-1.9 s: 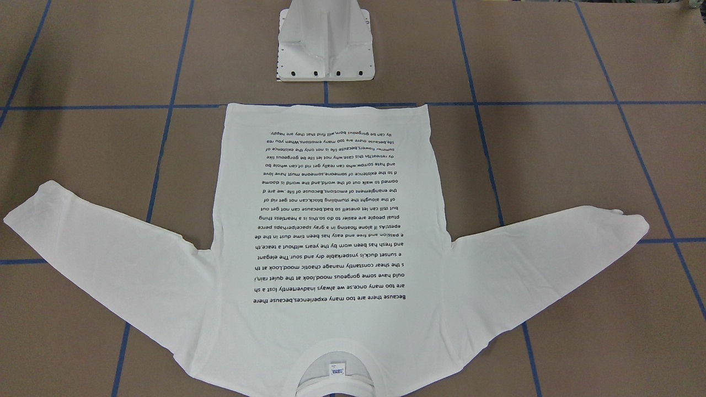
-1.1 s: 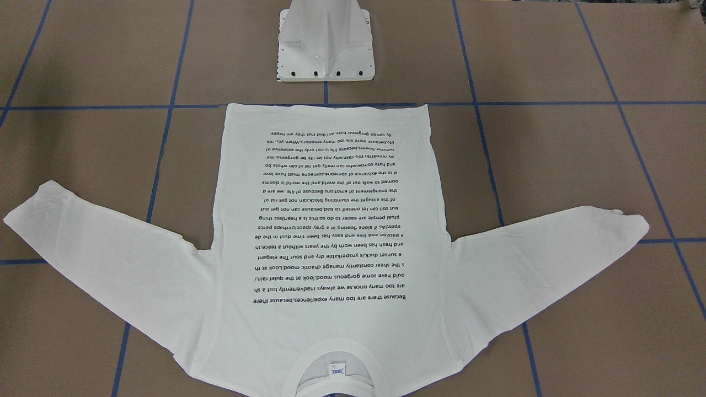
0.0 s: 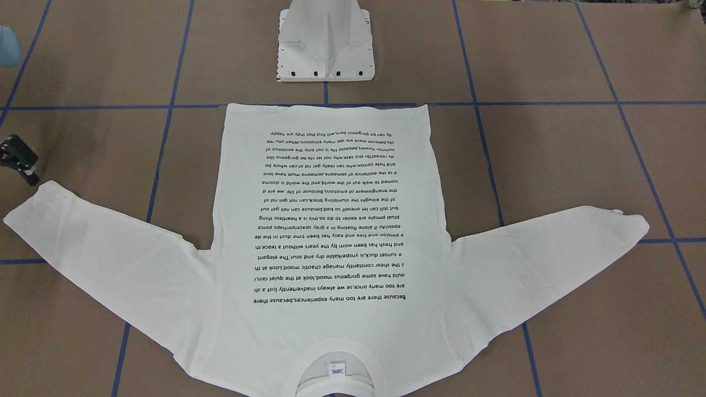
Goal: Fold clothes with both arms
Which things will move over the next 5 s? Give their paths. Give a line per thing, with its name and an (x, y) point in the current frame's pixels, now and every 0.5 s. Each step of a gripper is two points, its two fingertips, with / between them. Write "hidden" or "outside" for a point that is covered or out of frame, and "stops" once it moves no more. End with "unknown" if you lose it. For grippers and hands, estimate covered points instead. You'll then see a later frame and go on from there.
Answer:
white long-sleeve shirt with black text: (328, 265) (328, 265) (328, 265) (328, 265) (328, 265) (329, 265) (331, 265) (334, 266) (347, 265) (359, 264) (360, 264)
robot's right gripper: (34, 185)/outside (50, 193)/(18, 193) (53, 190)/(26, 190) (59, 190)/(33, 190) (49, 192)/(47, 192) (42, 183)/(41, 183) (39, 193)/(38, 193) (95, 208)/(94, 208) (246, 235)/(244, 235) (381, 255)/(380, 255) (404, 235)/(403, 235)

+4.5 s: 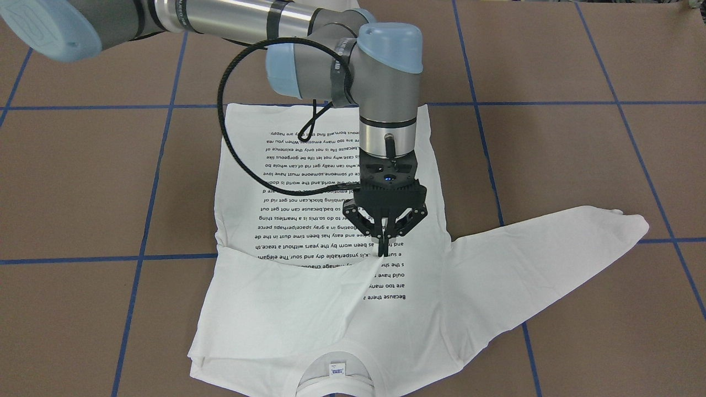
robot's left gripper: outside outside outside outside outside outside outside/(665, 177) (659, 207)/(620, 189) (648, 221)/(611, 204) (643, 224)/(607, 208) (633, 223)/(612, 213)
robot's right gripper: (382, 255)/(381, 255) (404, 235)/(403, 235) (419, 235)/(392, 235) (399, 253)/(355, 251) (371, 278)/(341, 277) (321, 278)/(270, 280) (170, 237)/(111, 249) (56, 213)/outside (30, 209)/outside stops

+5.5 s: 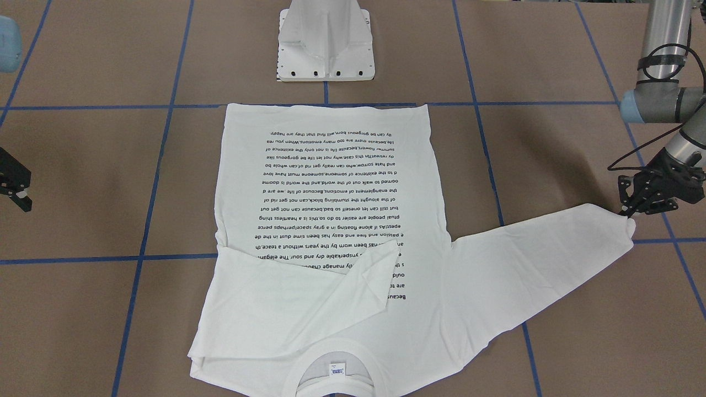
white long-sleeve shirt with black text: (359, 264) (357, 264) (355, 264) (339, 262) (331, 260) stops
robot's left gripper: (620, 219)/(619, 219) (614, 225)/(614, 225) (596, 251)/(595, 250) (457, 260)/(456, 260) (301, 247)/(301, 247) (287, 237)/(272, 232) (312, 224)/(270, 209) (403, 228)/(362, 206) (503, 243)/(462, 215) (520, 242)/(480, 215) (523, 241)/(483, 215)
robot's right gripper: (28, 209)/outside (29, 208)/outside (29, 208)/outside (29, 208)/outside (29, 206)/outside (28, 208)/outside (48, 209)/outside (188, 224)/(132, 232) (287, 261)/(238, 262) (314, 267)/(272, 266) (305, 269)/(273, 267)

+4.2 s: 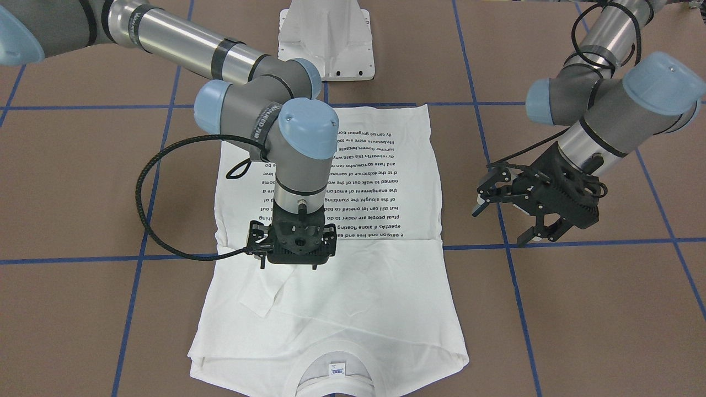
robot's right gripper: (311, 266)/(265, 266) (309, 269)/(272, 267) (302, 268)/(274, 267) (296, 269)/(275, 270) (293, 269)/(274, 271) (296, 265)/(279, 267) (289, 266)/(288, 266) (287, 265)/(286, 265) (248, 256)/(247, 256) (230, 250)/(230, 250) (249, 244)/(225, 246)

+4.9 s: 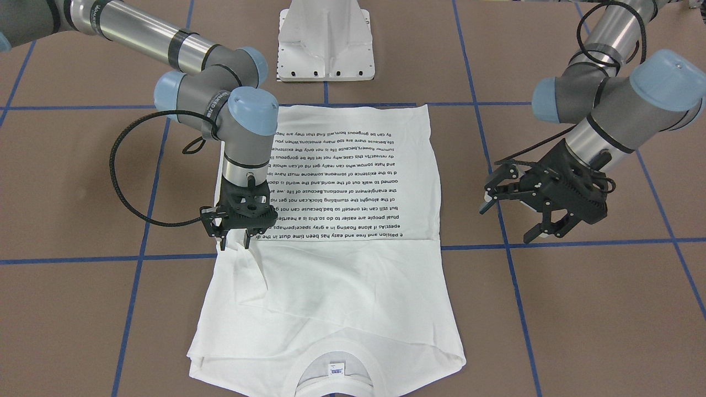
robot's left gripper: (523, 239)/(482, 212) (522, 218)/(481, 192) (510, 146)/(473, 123) (470, 122)/(436, 108) (450, 116)/(418, 110) (442, 120)/(414, 116) (433, 120)/(417, 118) (429, 116)/(413, 113) (425, 113)/(413, 111) (422, 113)/(417, 112) (415, 107)/(414, 106)
robot's right gripper: (242, 247)/(225, 248) (262, 202)/(216, 207) (239, 146)/(196, 149) (239, 112)/(200, 114) (243, 106)/(205, 108) stops

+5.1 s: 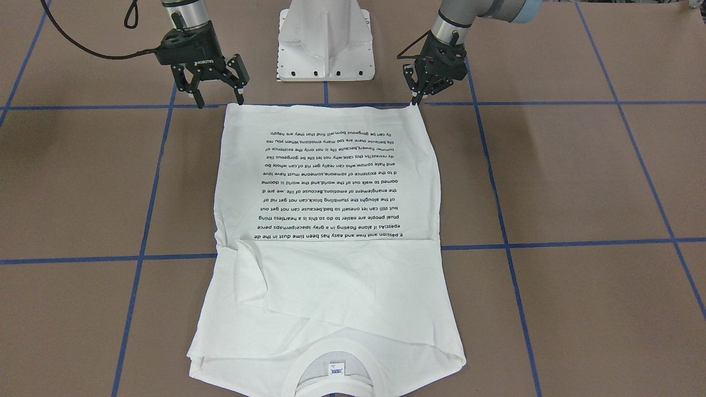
white long-sleeve shirt with black text: (328, 259) (328, 259) (328, 258) (328, 258) (328, 257) (324, 232) (322, 217) (323, 211) (323, 209) (326, 250) (327, 250)
robot's left gripper: (414, 105)/(413, 105) (412, 98)/(411, 98) (412, 98)/(412, 98) (414, 99)/(413, 99) (416, 97)/(416, 97) (422, 85)/(422, 85) (432, 27)/(432, 27) (435, 59)/(434, 59) (449, 133)/(448, 133) (447, 203)/(447, 203) (447, 258)/(446, 258)
robot's right gripper: (240, 105)/(204, 109) (237, 106)/(206, 109) (239, 112)/(220, 113) (240, 111)/(223, 112) (233, 110)/(232, 110) (227, 90)/(227, 90) (194, 32)/(194, 32) (188, 47)/(187, 47) (186, 118)/(185, 118) (186, 200)/(186, 200) (198, 260)/(197, 260)

